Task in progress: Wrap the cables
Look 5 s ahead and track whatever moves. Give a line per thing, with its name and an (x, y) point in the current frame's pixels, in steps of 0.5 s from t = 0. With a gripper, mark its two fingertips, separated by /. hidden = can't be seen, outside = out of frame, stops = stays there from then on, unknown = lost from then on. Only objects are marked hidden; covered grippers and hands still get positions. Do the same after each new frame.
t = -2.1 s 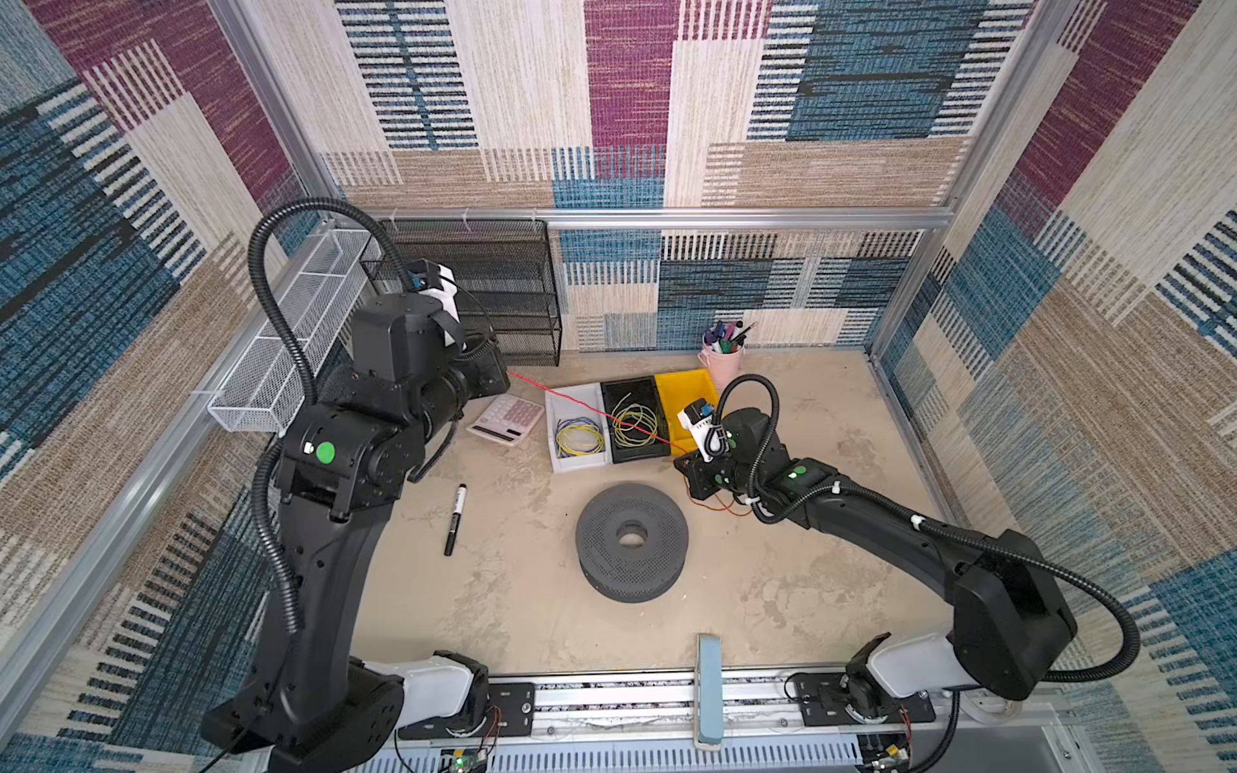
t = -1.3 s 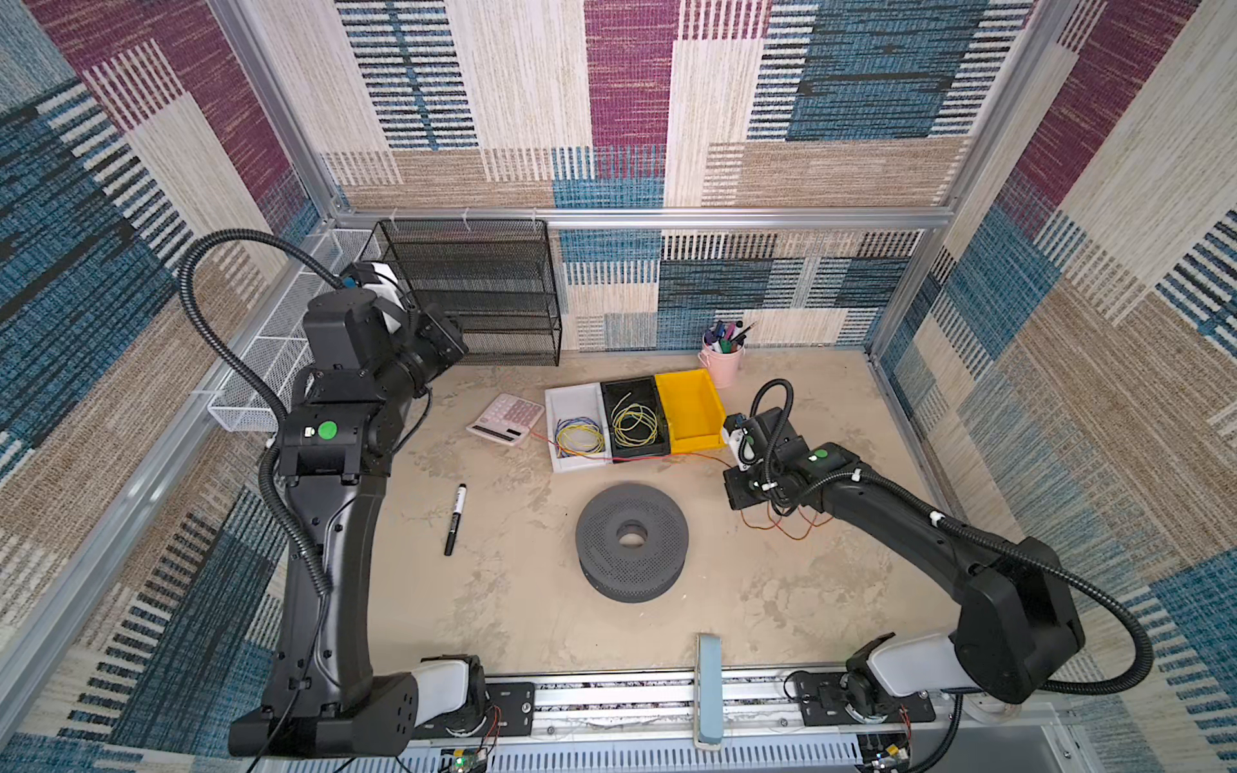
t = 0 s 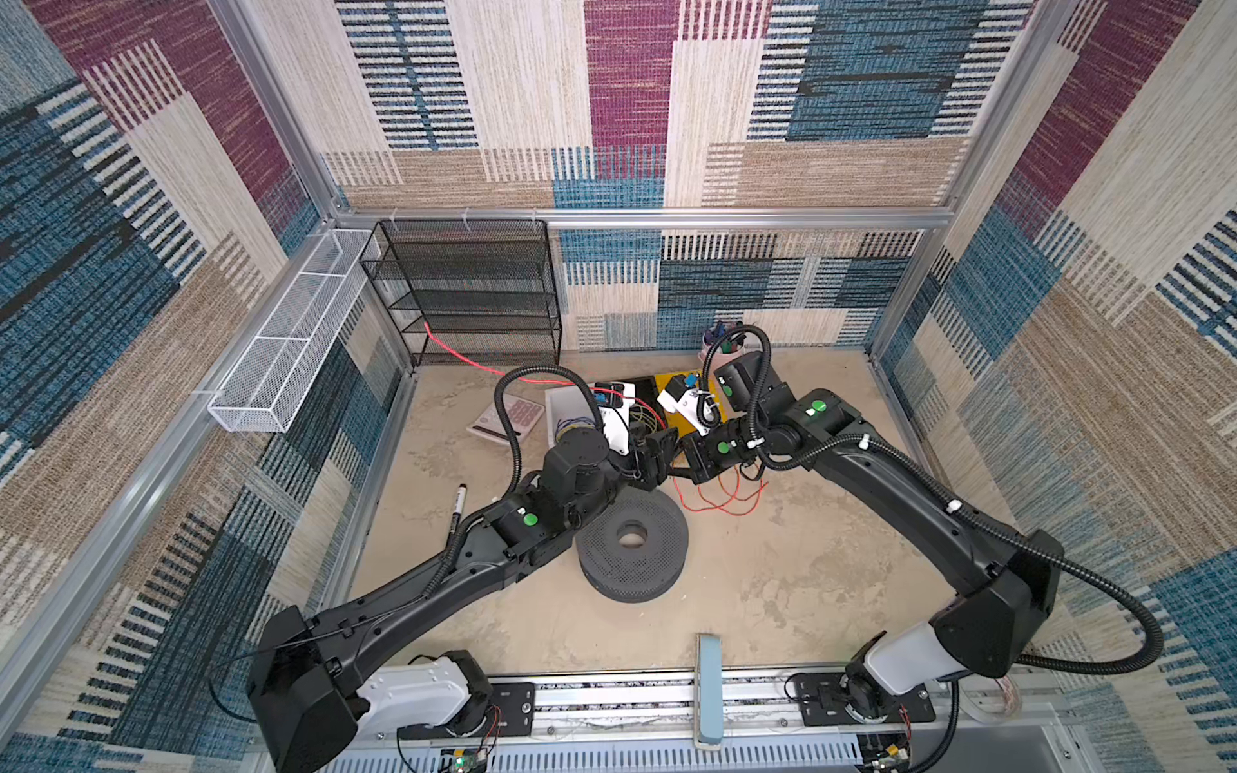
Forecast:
red cable: (638, 406) (636, 406) (622, 402) (609, 394) (595, 390) (585, 386) (589, 388) (591, 390) (591, 390) (587, 388) (548, 368)
robot's left gripper: (644, 424)/(676, 431) (657, 414)/(665, 416) (638, 403)/(639, 403) (629, 391)/(630, 391) (605, 378)/(606, 378) (591, 384)/(592, 384) (594, 388)/(595, 388) (597, 387)/(598, 386) (599, 386)/(600, 385) (600, 384)/(601, 384) (554, 353)/(555, 352)
robot's right gripper: (660, 470)/(661, 470) (657, 472)/(658, 471) (659, 455)/(679, 438) (740, 407)/(771, 388) (760, 465)/(788, 459) (745, 490)/(765, 474) (741, 489)/(760, 472) (736, 483)/(750, 469) (730, 475)/(739, 466) (732, 468)/(733, 467) (776, 454)/(777, 454)

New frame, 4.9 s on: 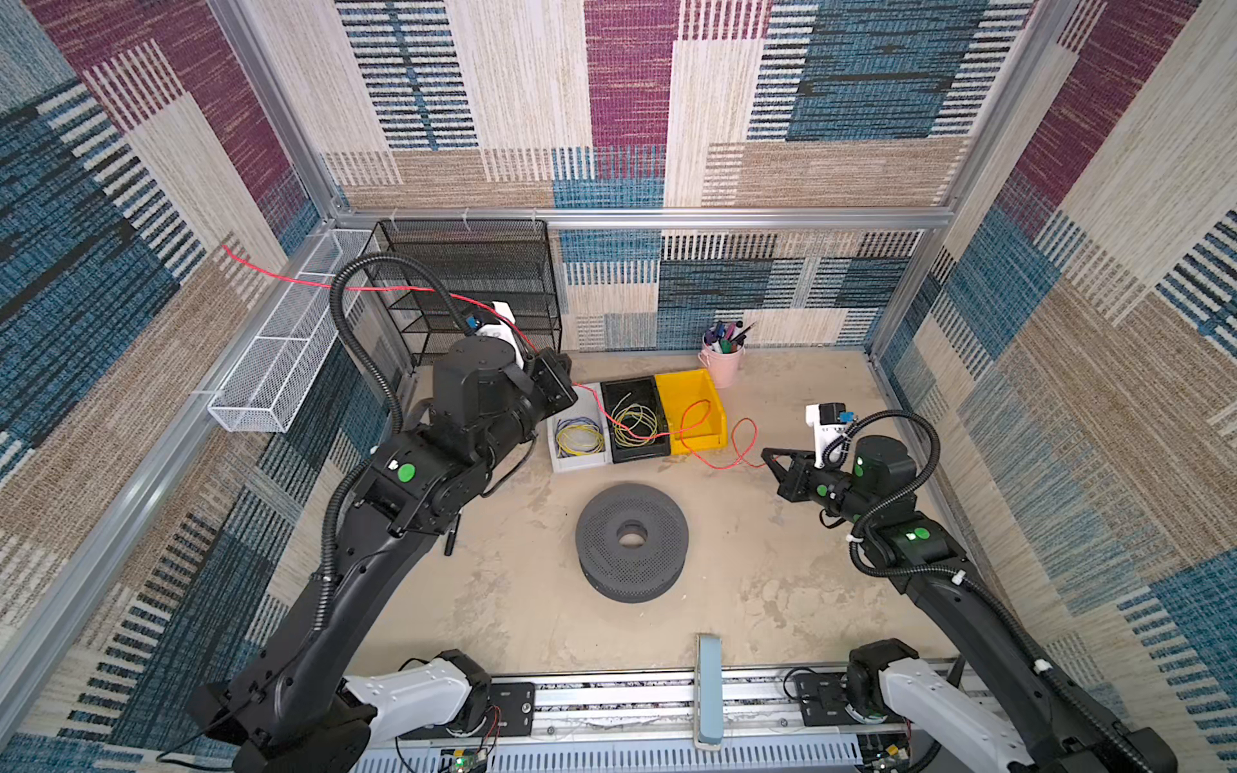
red cable: (557, 375) (491, 325) (477, 322) (479, 328) (489, 340) (516, 402) (518, 410) (559, 412) (590, 422) stops
robot's left gripper: (566, 359)/(567, 358) (502, 309)/(504, 308) (481, 309)/(483, 309) (485, 323)/(487, 322) (489, 325)/(490, 325) (501, 382)/(502, 382) (506, 394)/(507, 394) (566, 412)/(567, 411) (596, 425)/(598, 425) (601, 433)/(602, 433) (603, 434)/(604, 434)
robot's right gripper: (764, 453)/(765, 453) (834, 470)/(835, 470) (865, 469)/(866, 470) (871, 475)/(872, 475) (876, 471)/(876, 472) (861, 444)/(862, 445) (846, 420)/(863, 436) (786, 382)/(806, 385) (660, 439)/(667, 408) (606, 467)/(608, 437) (594, 461)/(595, 458)

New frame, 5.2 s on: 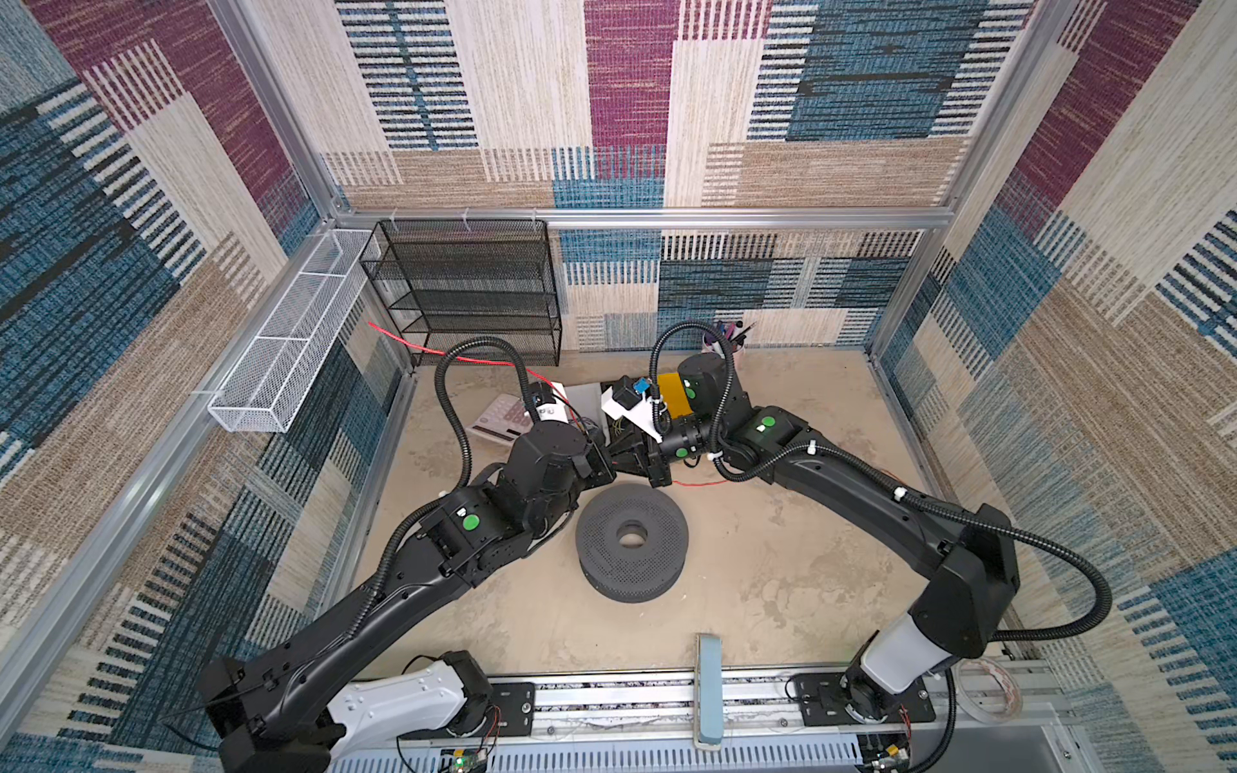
red cable: (590, 433) (609, 454) (638, 475) (638, 481) (630, 476) (628, 477) (628, 480) (638, 490) (647, 501) (672, 538) (704, 551)
robot's left gripper: (602, 436)/(603, 435) (531, 426)/(571, 415) (496, 401)/(537, 396) (507, 429)/(554, 437) (436, 437)/(494, 439) (474, 444)/(526, 451) (495, 410)/(542, 409) (486, 386)/(514, 379) (501, 375)/(502, 374) (507, 413)/(508, 412) (510, 424)/(511, 423)
robot's right gripper: (595, 462)/(596, 460) (601, 463)/(601, 461) (604, 474)/(604, 472) (600, 483)/(600, 482) (599, 478)/(599, 476) (598, 477)/(599, 476) (604, 485)/(604, 484) (613, 498)/(613, 497) (614, 505)/(616, 494) (592, 462)/(596, 433) (519, 480)/(520, 447)

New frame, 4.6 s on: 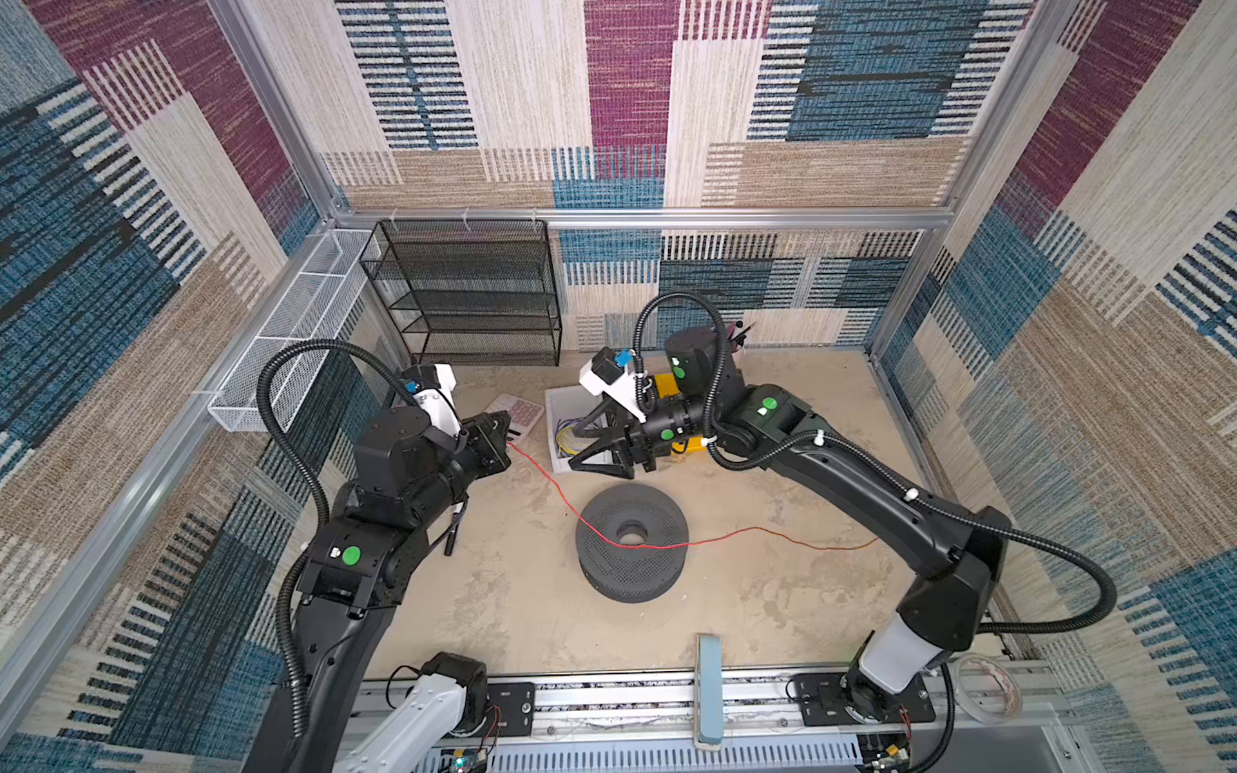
red cable: (677, 545) (711, 553) (695, 575) (679, 597) (680, 621) (694, 631) (694, 627) (693, 625) (692, 623) (696, 619) (702, 619)
dark grey spool: (632, 541) (632, 541) (632, 541) (632, 541) (632, 541) (632, 541) (632, 541) (634, 540) (637, 539) (601, 524) (576, 511)
robot's left gripper: (506, 415)/(508, 415) (511, 426)/(512, 426) (513, 431)/(514, 431) (467, 440)/(501, 427) (441, 497)/(471, 485) (534, 544)/(555, 532) (565, 551)/(580, 539) (580, 551)/(592, 543) (593, 536)/(596, 534) (582, 512)/(584, 511) (570, 484)/(572, 484)
robot's right gripper: (571, 464)/(574, 434) (510, 482)/(511, 450) (501, 469)/(501, 468) (524, 485)/(524, 484) (571, 489)/(572, 488) (599, 490)/(599, 488) (598, 482)/(599, 481) (592, 483)/(593, 481) (590, 482)/(591, 481) (597, 476)/(598, 475) (642, 462)/(643, 461)

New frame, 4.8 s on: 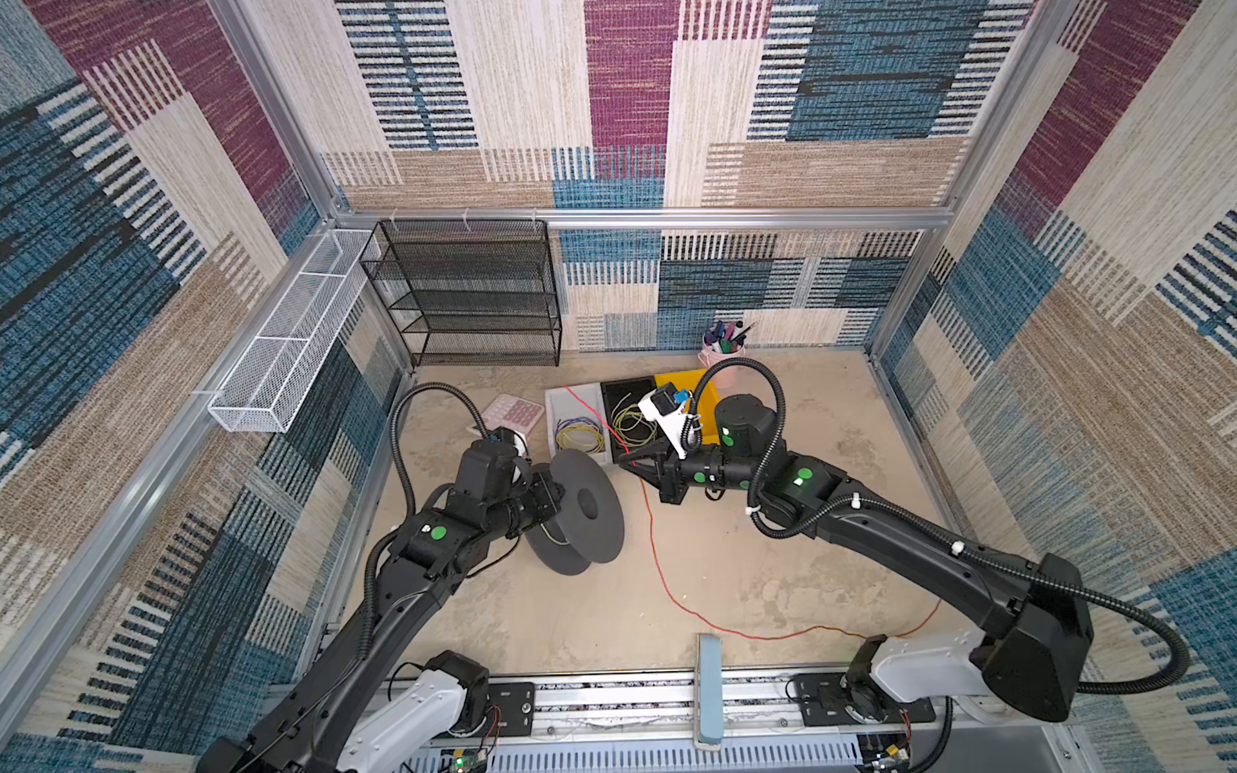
red cable: (700, 616) (704, 624) (709, 631) (711, 636) (686, 661) (686, 661) (684, 651) (678, 659) (670, 660) stops
dark grey spool: (574, 512) (579, 510) (584, 507) (588, 508) (590, 522) (591, 535) (601, 520) (608, 509) stops
robot's left gripper: (562, 490)/(564, 489) (574, 484)/(576, 484) (588, 479)/(590, 478) (578, 474)/(603, 467) (547, 508)/(570, 504) (564, 524)/(570, 523) (567, 510)/(569, 510) (573, 500)/(575, 499) (577, 499)/(582, 496) (570, 502)/(588, 493) (558, 502)/(597, 487)
robot's right gripper: (620, 462)/(621, 461) (660, 469)/(661, 468) (660, 474)/(661, 473) (646, 485)/(646, 484) (620, 540)/(621, 539) (616, 544)/(617, 544) (618, 528)/(619, 527) (620, 544)/(621, 543) (603, 539)/(604, 538) stops

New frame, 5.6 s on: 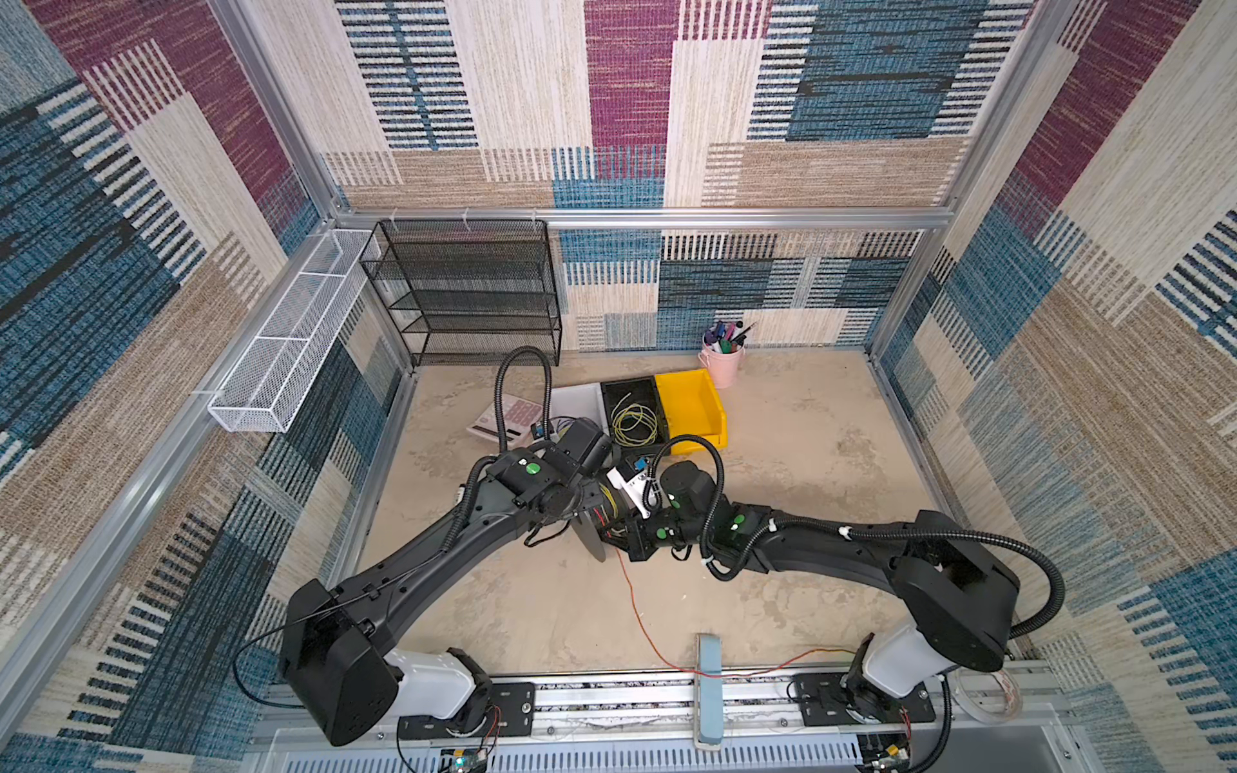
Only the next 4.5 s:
red cable: (665, 659) (661, 663) (654, 664) (650, 652) (648, 625) (645, 604) (640, 593) (675, 555) (710, 517) (731, 495)
dark grey spool: (607, 510) (602, 511) (598, 507) (588, 486) (583, 447) (584, 422) (586, 412) (582, 431) (578, 450) (576, 462)
robot's left gripper: (557, 500)/(588, 488) (563, 499)/(579, 492) (568, 496)/(570, 495) (553, 490)/(556, 489) (540, 441)/(542, 439) (549, 418)/(552, 417) (547, 414)/(550, 412) (540, 413)/(543, 412) (539, 431)/(541, 431) (544, 472)/(547, 473)
robot's right gripper: (598, 536)/(599, 535) (594, 539)/(595, 538) (588, 543)/(589, 542) (593, 545)/(605, 521) (644, 584)/(651, 553) (635, 596)/(639, 568) (643, 625)/(643, 601) (650, 602)/(651, 601) (676, 492)/(677, 491) (677, 435)/(678, 435)

